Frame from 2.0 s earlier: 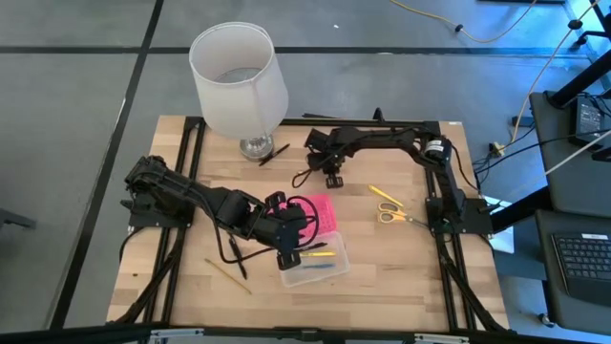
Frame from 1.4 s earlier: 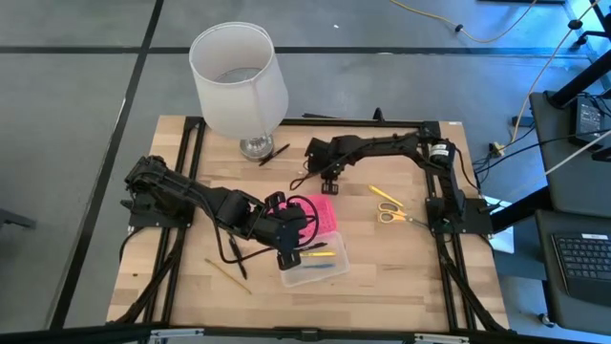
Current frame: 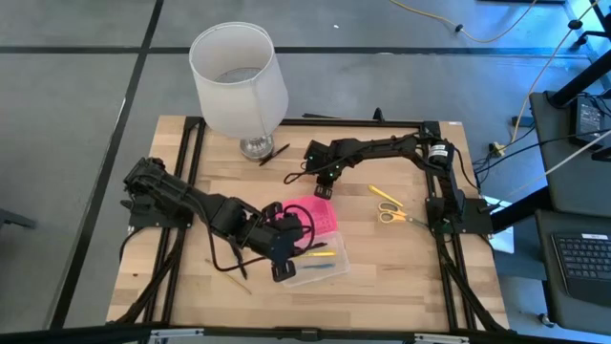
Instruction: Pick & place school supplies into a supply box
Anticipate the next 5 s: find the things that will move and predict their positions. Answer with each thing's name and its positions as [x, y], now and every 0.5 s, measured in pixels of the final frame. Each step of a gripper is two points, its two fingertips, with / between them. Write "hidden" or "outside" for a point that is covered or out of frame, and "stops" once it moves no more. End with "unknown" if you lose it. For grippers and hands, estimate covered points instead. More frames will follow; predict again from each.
orange pencil: [323, 172] [323, 174] [328, 186] [345, 203] [357, 218] [363, 227] [371, 235] [373, 238] [374, 238] [375, 237] [377, 232]
robot's left gripper: [298, 241]/[300, 248] [297, 243]/[299, 250] [298, 241]/[300, 248] [300, 235]/[302, 242] [311, 222]/[313, 229] [319, 221]/[320, 228] stops
robot's right gripper: [324, 190]/[325, 188] [323, 192]/[324, 190] [328, 196]/[329, 195] [350, 210]/[350, 209] [364, 225]/[365, 224] [368, 232]/[369, 231] [377, 240]/[378, 239] [378, 243]/[379, 242] [376, 244]/[379, 239] stops

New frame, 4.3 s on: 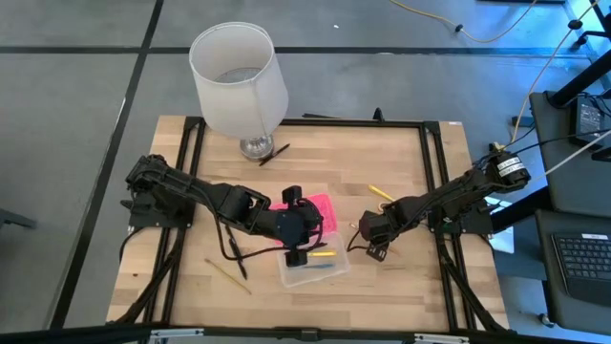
orange pencil: [374, 239] [376, 234] [378, 230] [380, 226] [379, 224] [374, 233] [373, 235] [374, 235] [374, 235] [368, 228] [366, 227]
robot's right gripper: [376, 244]/[379, 238] [379, 241]/[381, 235] [372, 239]/[373, 232] [355, 233]/[354, 224] [356, 229]/[355, 216] [352, 231]/[352, 220] [352, 235]/[351, 224] [350, 239]/[349, 228] [350, 239]/[350, 229] [353, 233]/[353, 232] [356, 232]/[356, 231]

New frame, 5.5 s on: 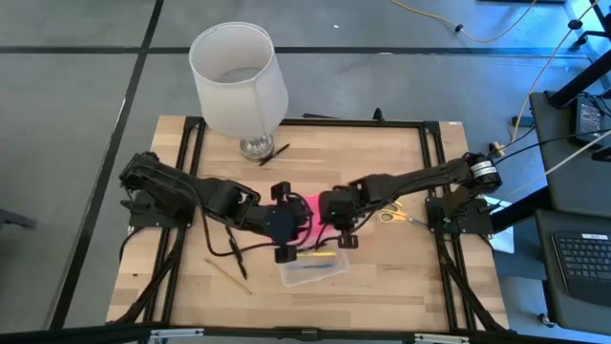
orange pencil: hidden [384, 271] [395, 275] stops
robot's left gripper: [308, 221]/[308, 228] [304, 223]/[305, 230] [298, 212]/[298, 219] [281, 217]/[281, 223] [286, 227]/[286, 234] [291, 228]/[290, 235] [291, 230]/[290, 237] [291, 232]/[289, 239] [291, 232]/[289, 239] [291, 232]/[289, 238] [292, 227]/[291, 234]
robot's right gripper: [333, 227]/[333, 227] [356, 229]/[356, 227] [387, 245]/[391, 238] [382, 263]/[387, 256] [398, 289]/[412, 278] [395, 306]/[413, 303] [387, 301]/[398, 301] stops

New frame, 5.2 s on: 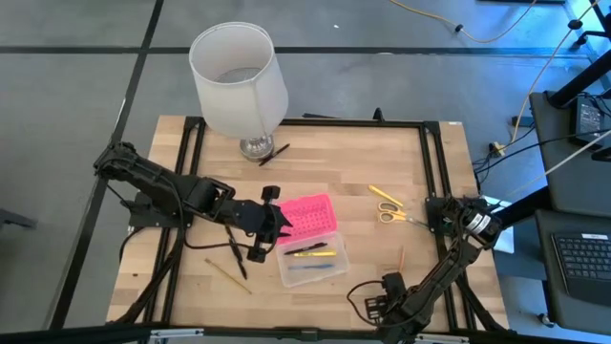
orange pencil: [400, 276] [397, 276] [396, 283] [395, 290] [393, 297] [363, 283] [330, 268] [312, 263] stops
robot's left gripper: [292, 227]/[291, 234] [292, 227]/[291, 234] [292, 229]/[290, 236] [292, 229]/[290, 236] [293, 230]/[292, 237] [286, 232]/[284, 238] [266, 240]/[263, 247] [265, 241]/[262, 248] [265, 241]/[262, 248] [265, 241]/[262, 248] [269, 232]/[266, 241]
robot's right gripper: [386, 301]/[398, 300] [390, 300]/[394, 300] [392, 302]/[393, 302] [394, 300]/[395, 300] [392, 303]/[393, 302] [363, 280]/[363, 279] [349, 259]/[349, 258] [337, 259]/[337, 258] [340, 260]/[340, 257] [341, 260]/[341, 253] [344, 248]/[344, 240]

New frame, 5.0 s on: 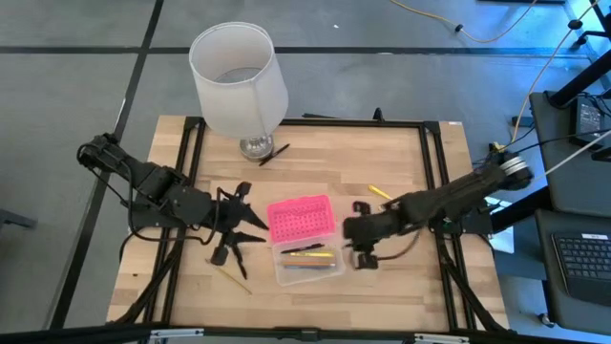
robot's left gripper: [269, 230]/[266, 240] [283, 244]/[277, 263] [292, 260]/[285, 278] [264, 254]/[259, 271] [254, 277]/[249, 294] [239, 277]/[234, 293] [247, 264]/[241, 278] [248, 266]/[240, 279] [247, 266]/[241, 273] [246, 268]/[243, 271] [252, 274]/[250, 276]
robot's right gripper: [345, 245]/[345, 238] [369, 227]/[369, 220] [374, 224]/[373, 218] [373, 217]/[372, 211] stops

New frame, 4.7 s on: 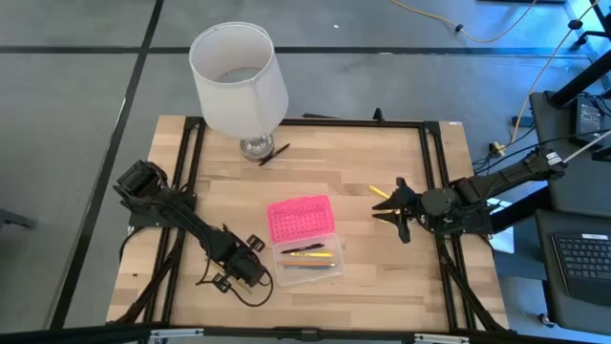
robot's left gripper: [247, 269]/[245, 271] [253, 274]/[252, 276] [276, 262]/[275, 265] [317, 256]/[316, 259] [317, 247]/[317, 249] [316, 244]/[316, 246] [315, 248]/[315, 254] [292, 246]/[291, 254] [261, 231]/[259, 238] [255, 239]/[252, 248] [256, 234]/[253, 247]

